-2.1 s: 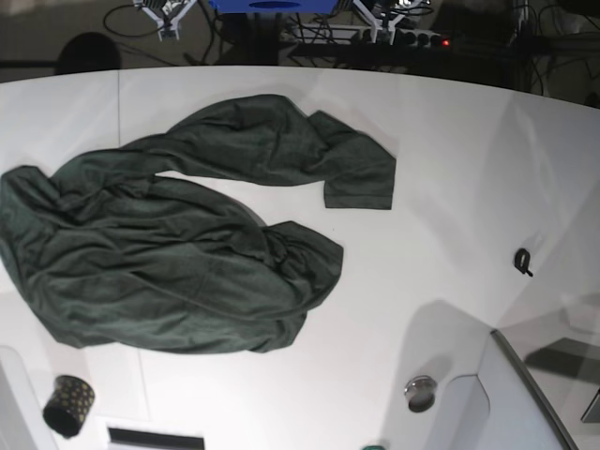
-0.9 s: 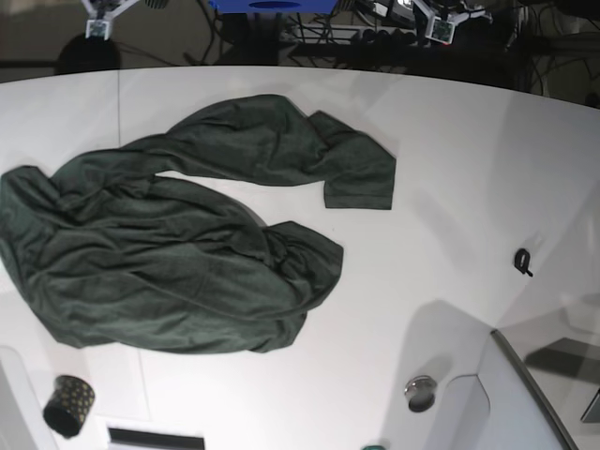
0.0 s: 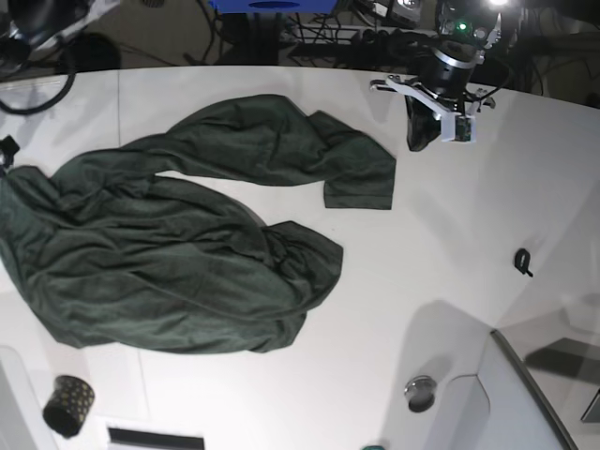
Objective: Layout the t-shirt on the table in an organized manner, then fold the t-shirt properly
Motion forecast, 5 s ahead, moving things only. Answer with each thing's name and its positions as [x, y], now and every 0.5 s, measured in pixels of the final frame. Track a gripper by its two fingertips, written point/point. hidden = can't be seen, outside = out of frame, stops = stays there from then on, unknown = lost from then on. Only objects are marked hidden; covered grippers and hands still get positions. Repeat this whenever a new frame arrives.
dark green t-shirt: [183, 235] [183, 235] [183, 235] [178, 231] [167, 222] [163, 217] [159, 213] [159, 213] [159, 213] [171, 212] [185, 210]
robot's left gripper: [417, 148]/[417, 148] [426, 178]/[400, 177] [428, 171]/[399, 170] [425, 181]/[396, 180] [357, 193]/[329, 187] [368, 149]/[341, 142] [334, 223]/[305, 217] [349, 220]/[302, 223] [323, 241]/[296, 244] [364, 261]/[363, 261] [407, 266]/[406, 266]
robot's right gripper: [3, 180]/outside [15, 202]/[3, 175] [22, 194]/[19, 187] [7, 162]/[7, 160] outside outside outside outside outside outside outside

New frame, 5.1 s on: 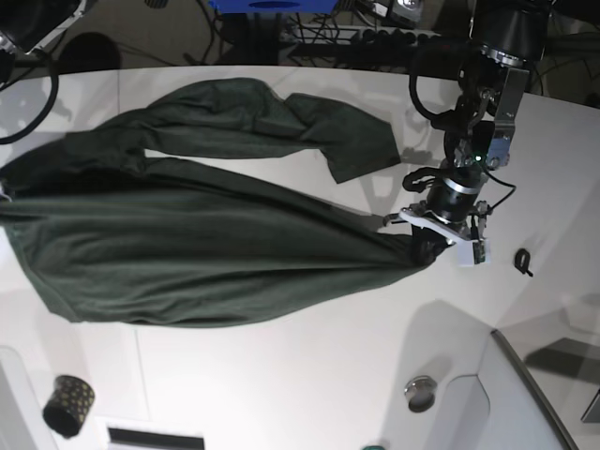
robot's left gripper: [419, 263]/[419, 263] [425, 266]/[425, 266] [413, 258]/[413, 258] [431, 244]/[399, 250] [457, 221]/[419, 231] [451, 190]/[413, 199] [408, 187]/[371, 195] [402, 199]/[380, 211] [400, 194]/[399, 194] [412, 208]/[411, 208] [413, 206]/[412, 206]
robot's right gripper: outside outside outside [23, 194]/outside [49, 187]/[31, 167] [25, 162]/[24, 161] [20, 159]/[19, 158] [19, 159]/[19, 158] [20, 159]/[19, 158] outside [20, 190]/[19, 190]

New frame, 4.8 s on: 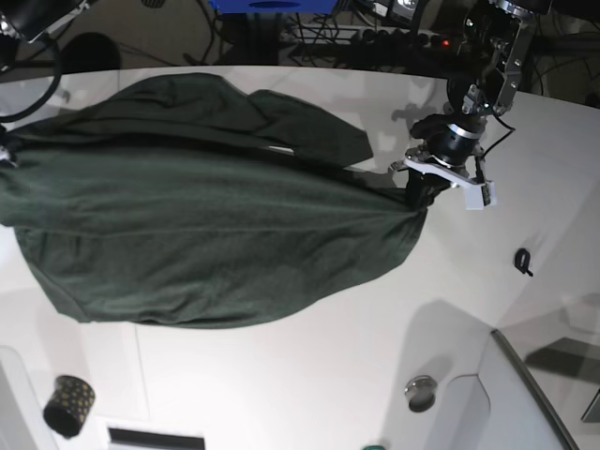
dark green t-shirt: [188, 199] [188, 200] [190, 200] [193, 200] [194, 200] [194, 201] [194, 200] [194, 200] [195, 211] [200, 233] [200, 233]
robot's left gripper: [416, 205]/[415, 205] [413, 216]/[412, 217] [413, 213]/[412, 213] [438, 171]/[403, 181] [386, 147]/[349, 153] [351, 153]/[320, 156] [336, 144]/[336, 144] [334, 149]/[334, 149] [334, 180]/[333, 180] [363, 246]/[363, 246] [372, 232]/[356, 235]
robot's right gripper: outside [21, 197]/outside [87, 135]/[59, 120] [105, 128]/[78, 114] [110, 126]/[82, 114] [112, 120]/[83, 110] [140, 125]/[109, 120] [126, 119]/[124, 119] [96, 125]/[93, 124] [77, 206]/[75, 206] [96, 199]/[64, 195]

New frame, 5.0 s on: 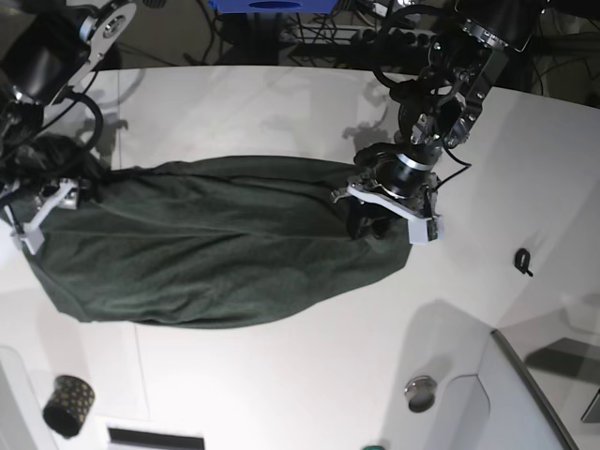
robot's left gripper: [372, 232]/[356, 235] [418, 232]/[363, 243] [468, 175]/[417, 192] [465, 153]/[414, 169] [465, 148]/[414, 164] [490, 143]/[443, 161] [487, 140]/[442, 160] [485, 147]/[440, 166] stops
robot's right gripper: [96, 199]/[64, 195] [96, 175]/[63, 173] [107, 179]/[74, 175] [103, 187]/[73, 185] [92, 249]/[92, 249] [122, 253]/[121, 253] [105, 237]/[105, 236] [136, 251]/[135, 251] [146, 248]/[145, 248] [147, 240]/[146, 240] [159, 242]/[158, 242]

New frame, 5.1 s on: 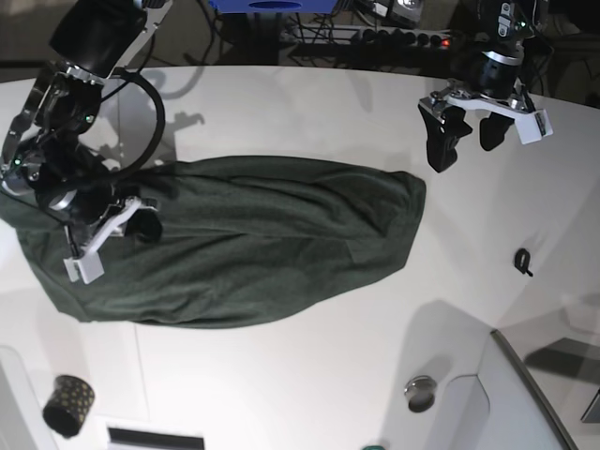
robot's left gripper: [485, 146]/[439, 165] [486, 146]/[440, 165] [486, 146]/[440, 164] [488, 142]/[442, 160] [489, 143]/[444, 162] [485, 150]/[439, 169] [486, 156]/[440, 175] [471, 154]/[425, 172] [504, 158]/[460, 180] [502, 160]/[457, 180] [503, 167]/[457, 188]
robot's right gripper: [161, 245]/[160, 245] [180, 222]/[179, 222] [183, 225]/[183, 225] [141, 276]/[140, 276] [103, 245]/[102, 244] [94, 231]/[94, 231] [92, 252]/[92, 251] [92, 249]/[92, 248] [86, 247]/[86, 247] [96, 258]/[96, 258] [89, 252]/[89, 252]

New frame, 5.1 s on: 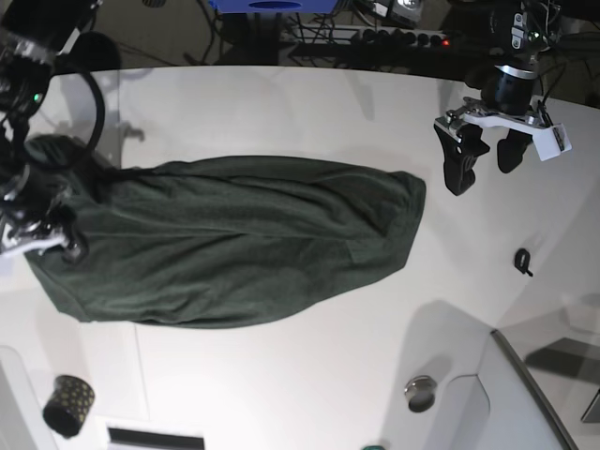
robot's left gripper: [503, 168]/[457, 188] [503, 170]/[457, 190] [501, 168]/[456, 188] [502, 169]/[456, 190] [503, 170]/[457, 190] [503, 175]/[458, 196] [536, 156]/[496, 183] [514, 169]/[493, 180] [497, 168]/[493, 171] [458, 163]/[444, 169] [453, 160]/[422, 181]
robot's right gripper: [83, 265]/[83, 264] [166, 242]/[166, 242] [110, 271]/[110, 271] [233, 229]/[233, 229] [185, 247]/[184, 247] [27, 219]/[27, 217] outside outside [9, 189]/[10, 166] [15, 176]/[15, 175] [9, 182]/[9, 181]

